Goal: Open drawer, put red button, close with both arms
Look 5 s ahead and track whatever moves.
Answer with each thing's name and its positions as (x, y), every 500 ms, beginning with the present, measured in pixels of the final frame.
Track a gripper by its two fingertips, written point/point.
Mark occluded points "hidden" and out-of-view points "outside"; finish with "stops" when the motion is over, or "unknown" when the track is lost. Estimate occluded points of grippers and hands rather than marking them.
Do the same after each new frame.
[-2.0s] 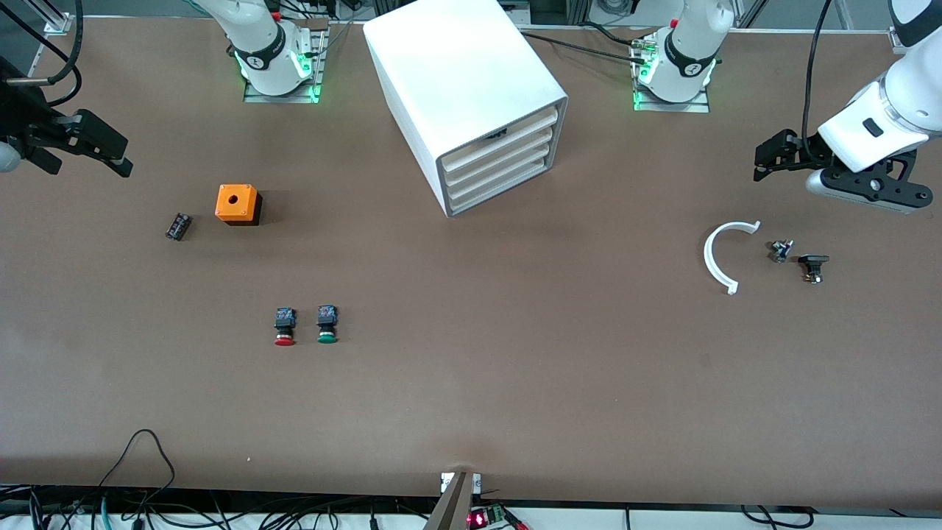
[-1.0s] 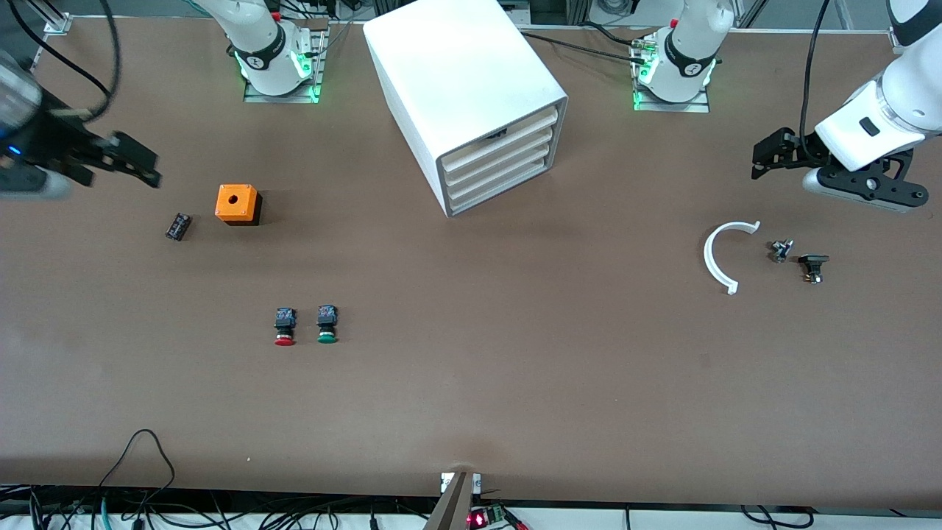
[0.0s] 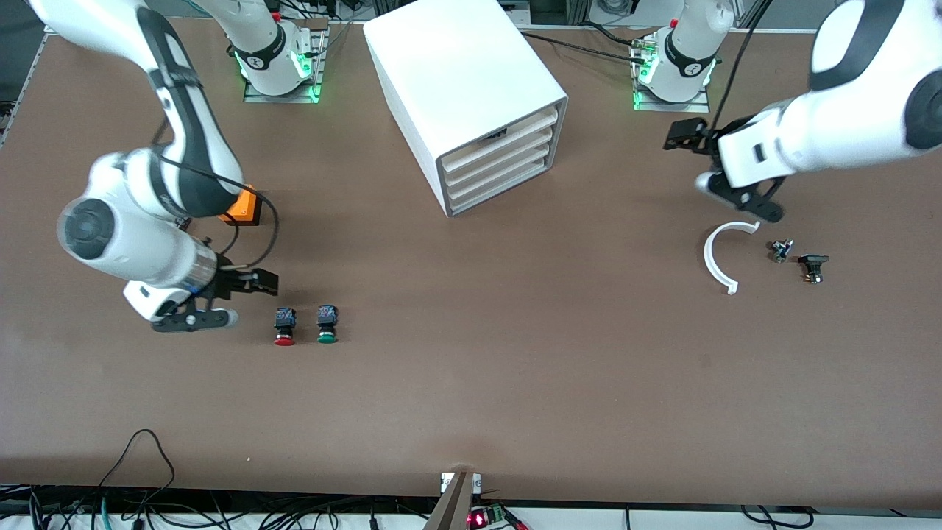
red push button: (286, 325) (286, 325) (286, 325) (282, 326) (275, 326) (269, 327) (263, 310) (272, 287) (328, 266) (414, 244) (461, 236)
white cabinet drawer: (473, 113) (473, 113) (473, 113) (473, 113) (473, 113) (473, 113) (473, 113) (477, 120) (504, 163) (516, 182) (518, 185)
robot's left gripper: (665, 145)/(706, 167) (603, 171)/(632, 196) (567, 187)/(585, 210) (548, 173)/(555, 190) (533, 152)/(537, 165) (524, 143)/(528, 154) (519, 141)/(520, 147) (520, 148)/(521, 152) (554, 192)/(554, 196) (568, 214)/(569, 219) (594, 208)/(605, 225)
robot's right gripper: (229, 295)/(273, 291) (253, 310)/(292, 306) (263, 315)/(300, 311) (275, 317)/(292, 315) (272, 320)/(288, 319) (263, 313)/(281, 314) (256, 289)/(276, 293) (271, 262)/(290, 272) (333, 242)/(350, 255) (423, 224)/(437, 240) (493, 216)/(504, 231)

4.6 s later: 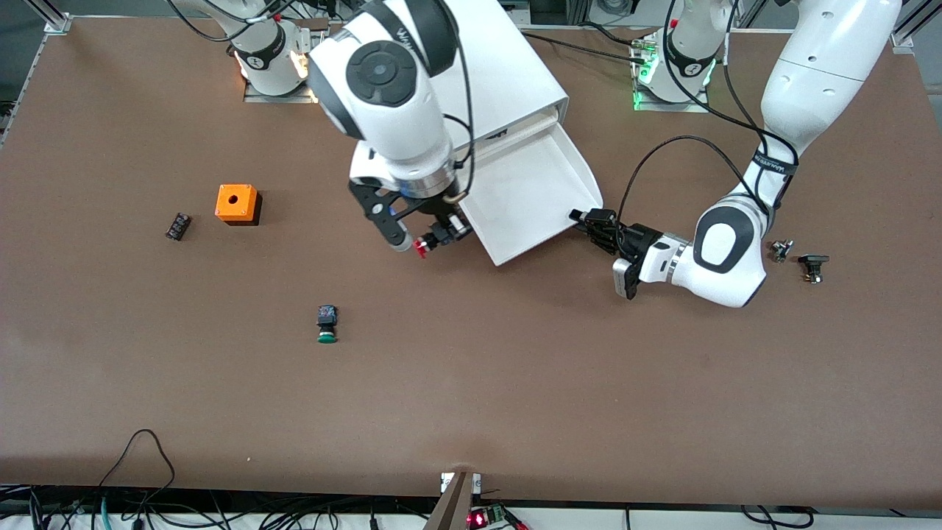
red push button: (431, 240) (469, 236) (506, 231) (532, 229) (533, 231) (533, 231) (533, 231) (533, 231) (532, 230) (520, 216) (506, 196)
white cabinet drawer: (518, 185) (518, 185) (518, 185) (518, 185) (518, 185) (518, 185) (518, 185) (518, 185) (517, 184) (506, 169) (492, 148)
robot's left gripper: (570, 215)/(572, 222) (602, 208)/(616, 227) (631, 216)/(657, 232) (645, 220)/(684, 237) (672, 232)/(717, 250) (662, 254)/(711, 262) (613, 275)/(658, 266) (571, 280)/(610, 267) (539, 255)/(575, 241) (525, 236)/(562, 222) (509, 214)/(546, 202)
robot's right gripper: (440, 221)/(453, 237) (503, 214)/(514, 229) (534, 208)/(543, 223) (538, 217)/(548, 232) (515, 224)/(537, 256) (420, 261)/(459, 286) (309, 298)/(353, 309) (214, 294)/(260, 297) (154, 250)/(204, 251) (119, 203)/(173, 203) (104, 171)/(161, 170)

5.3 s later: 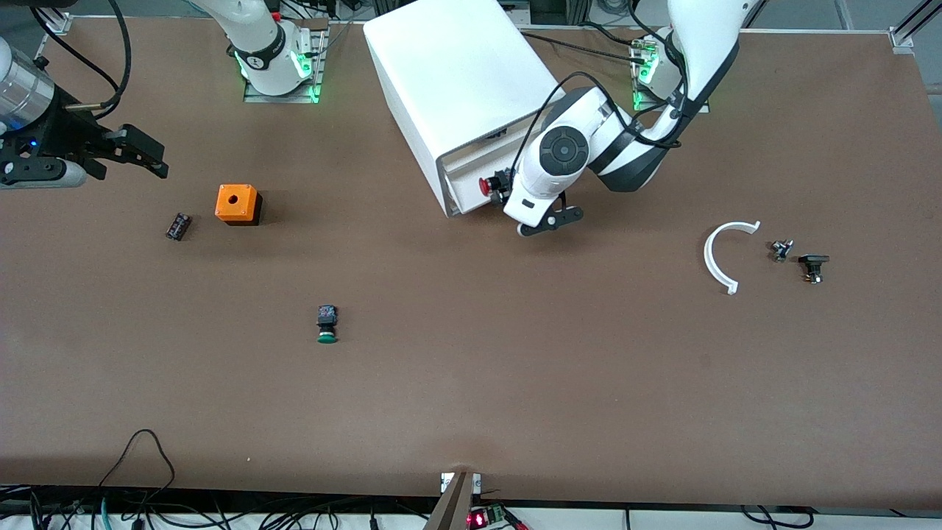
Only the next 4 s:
white cabinet drawer: (484, 134) (477, 120) (473, 113) stops
robot's left gripper: (503, 202)/(540, 190) (491, 185)/(528, 173) (486, 173)/(523, 161) (490, 180)/(528, 168) (527, 198)/(568, 188) (576, 213)/(622, 208) (608, 208)/(660, 210) (702, 207)/(758, 217) (756, 196)/(812, 207)
robot's right gripper: (106, 174)/(162, 173) (104, 176)/(161, 177) (117, 176)/(174, 181) (107, 176)/(164, 181) (92, 176)/(151, 181) stops

